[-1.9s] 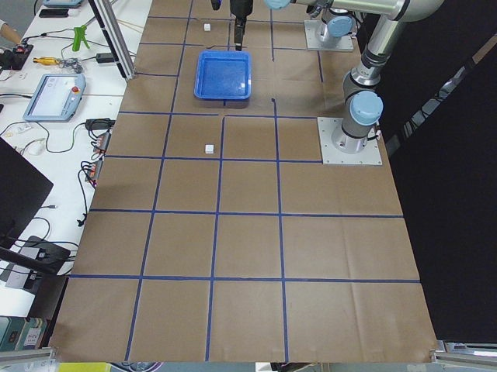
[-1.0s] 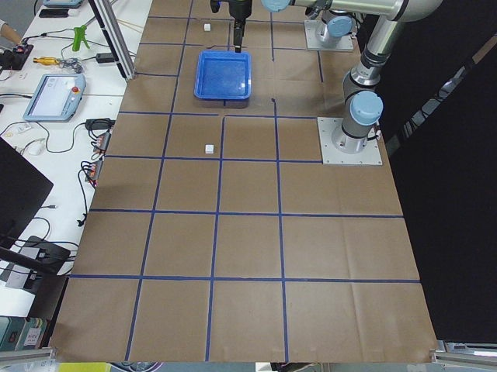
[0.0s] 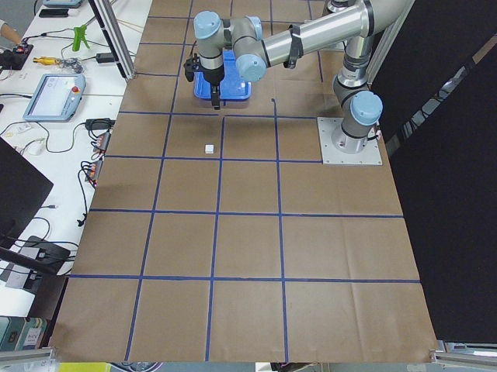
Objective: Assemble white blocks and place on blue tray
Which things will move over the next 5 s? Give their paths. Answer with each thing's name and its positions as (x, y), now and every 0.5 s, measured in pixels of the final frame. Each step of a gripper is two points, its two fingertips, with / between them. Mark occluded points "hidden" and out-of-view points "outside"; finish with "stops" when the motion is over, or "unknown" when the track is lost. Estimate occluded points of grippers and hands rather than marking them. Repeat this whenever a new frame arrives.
white block: (209, 149) (209, 149) (209, 149) (209, 149) (209, 149) (208, 145) (206, 140) (211, 122) (219, 94) (225, 74) (226, 75)
robot's left gripper: (218, 109)/(218, 93) (217, 132)/(218, 116) (210, 144)/(213, 129) (206, 149)/(210, 133) (208, 154)/(212, 138) (210, 154)/(213, 142) (208, 150)/(209, 143) (206, 120)/(209, 115) (215, 87)/(220, 84) (224, 76)/(230, 75) (223, 78)/(230, 78)
robot's right gripper: outside outside outside outside outside (215, 13)/(200, 13) (215, 21)/(200, 21) (217, 25)/(202, 26) (217, 27)/(204, 28) (216, 29)/(206, 29) (213, 28)/(207, 28)

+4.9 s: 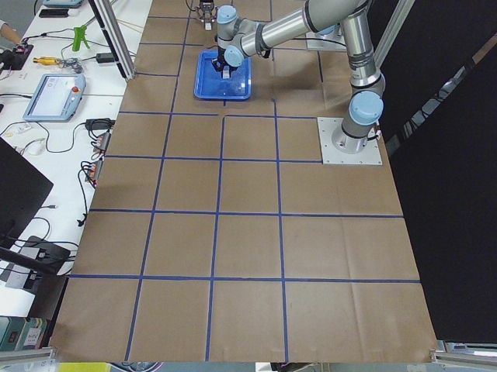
white block: (208, 26) (209, 20) (209, 14) hidden hidden hidden hidden (225, 68) (226, 70) stops
robot's left gripper: (223, 77)/(230, 77) (224, 81)/(230, 81) (221, 79)/(234, 79) (214, 68)/(232, 66) (215, 56)/(234, 51) (220, 57)/(233, 45) (227, 56)/(230, 42) (229, 54)/(230, 39) (233, 52)/(234, 38) stops
robot's right gripper: (213, 28)/(207, 29) (211, 22)/(205, 21) (212, 14)/(206, 13) (218, 20)/(212, 19) (218, 34)/(212, 33) (218, 52)/(212, 50) (227, 66)/(221, 65) (230, 72)/(223, 71) (231, 74)/(224, 73) stops

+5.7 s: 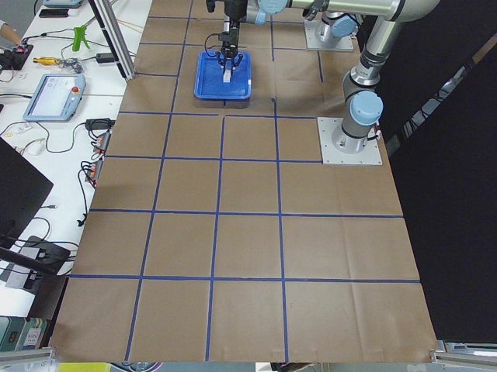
robot's right gripper: (232, 76)/(226, 75) (233, 77)/(226, 76) (233, 77)/(226, 76) (233, 77)/(226, 76) (232, 77)/(226, 76) (232, 77)/(226, 76) (233, 77)/(225, 76) (235, 76)/(223, 75) (232, 68)/(215, 65) (228, 47)/(214, 43) (228, 19)/(223, 11)

